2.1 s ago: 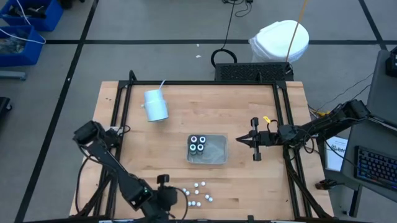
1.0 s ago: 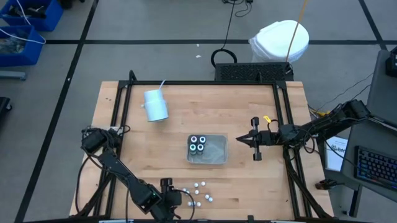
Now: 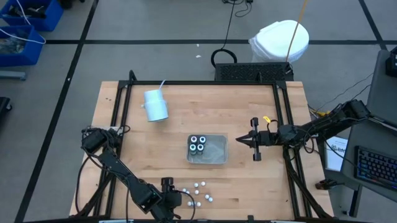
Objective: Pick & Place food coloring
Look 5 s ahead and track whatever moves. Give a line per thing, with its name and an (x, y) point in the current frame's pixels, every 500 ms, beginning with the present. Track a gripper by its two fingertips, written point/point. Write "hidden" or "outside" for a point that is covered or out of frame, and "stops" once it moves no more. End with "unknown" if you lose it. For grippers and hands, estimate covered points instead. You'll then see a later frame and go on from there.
robot's left gripper: (178, 195)/(177, 206) (178, 195)/(177, 206) (177, 194)/(177, 206) (177, 194)/(177, 205) (177, 199)/(177, 204) (178, 200)/(178, 204) (197, 192)/(197, 196) (218, 146)/(218, 150) (217, 145)/(217, 148) (219, 146)/(219, 149) (220, 143)/(220, 147)

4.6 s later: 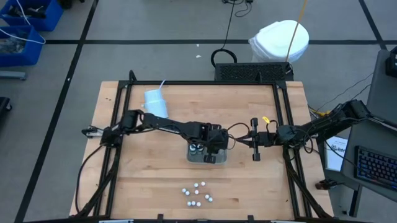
robot's left gripper: (220, 145)/(219, 149) (221, 143)/(221, 147) (219, 147)/(218, 150) (220, 146)/(219, 150) (222, 143)/(220, 154) (192, 175)/(189, 186) (189, 187)/(186, 198) (184, 183)/(180, 193) (185, 187)/(182, 194) (185, 186)/(183, 194) (183, 192)/(182, 195)

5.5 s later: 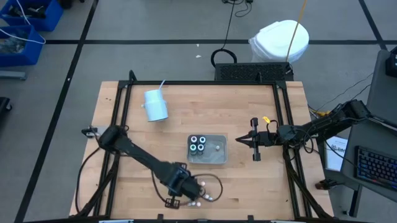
robot's left gripper: (179, 185)/(178, 189) (195, 170)/(195, 174) (208, 152)/(207, 155) (221, 146)/(220, 150) (217, 149)/(216, 152) (215, 151)/(214, 154) (216, 151)/(215, 154) (216, 153)/(215, 156) (216, 153)/(215, 156) (216, 151)/(215, 157) (218, 148)/(216, 158)

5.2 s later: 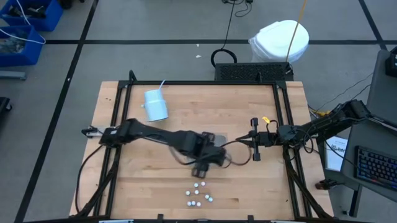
white-capped food coloring bottle: (188, 193) hidden hidden hidden hidden hidden hidden hidden hidden (174, 195) hidden
robot's left gripper: (211, 153)/(208, 164) (195, 183)/(192, 193) (196, 187)/(193, 197) (191, 185)/(188, 196) (191, 187)/(188, 197) (192, 190)/(189, 201) (192, 190)/(189, 200) (191, 192)/(189, 199) (190, 194)/(189, 198) (192, 193)/(192, 194) (178, 191)/(177, 199)

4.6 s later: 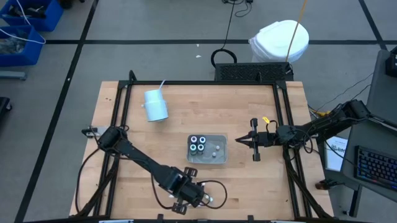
robot's left gripper: (192, 192)/(192, 194) (176, 192)/(175, 203) (172, 191)/(172, 202) (172, 191)/(173, 197) (173, 193)/(172, 195) (173, 185)/(172, 188) (186, 171)/(186, 173) (193, 160)/(193, 163) (197, 163)/(197, 166) (200, 162)/(199, 164) (201, 163)/(201, 165)
robot's right gripper: (235, 140)/(235, 140) (235, 140)/(235, 140) (235, 140)/(235, 140) (235, 140)/(235, 140) (235, 140)/(235, 140) (235, 140)/(235, 140) (232, 151)/(231, 147) (217, 170)/(216, 164) (207, 170)/(207, 165) (205, 170)/(205, 165) (204, 169)/(204, 164)

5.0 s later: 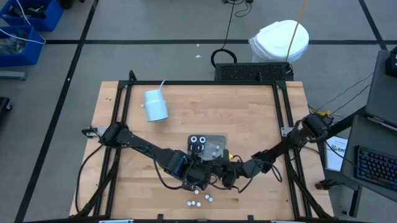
white-capped food coloring bottle: hidden hidden hidden hidden (215, 169) (243, 175) (245, 169) (243, 166) (242, 163) stops
robot's left gripper: (201, 163)/(201, 165) (201, 162)/(201, 165) (201, 162)/(201, 165) (202, 161)/(199, 171) (199, 157)/(196, 167) (219, 163)/(217, 171) (230, 160)/(226, 164) (237, 165)/(229, 167) (242, 159)/(237, 160) (242, 160)/(239, 161) (243, 163)/(240, 164)
robot's right gripper: (204, 169)/(204, 164) (203, 170)/(203, 166) (203, 168)/(203, 167) (203, 168)/(203, 167) (215, 169)/(215, 168) (250, 174)/(249, 172) (248, 169)/(247, 166) (243, 163)/(243, 161) stops

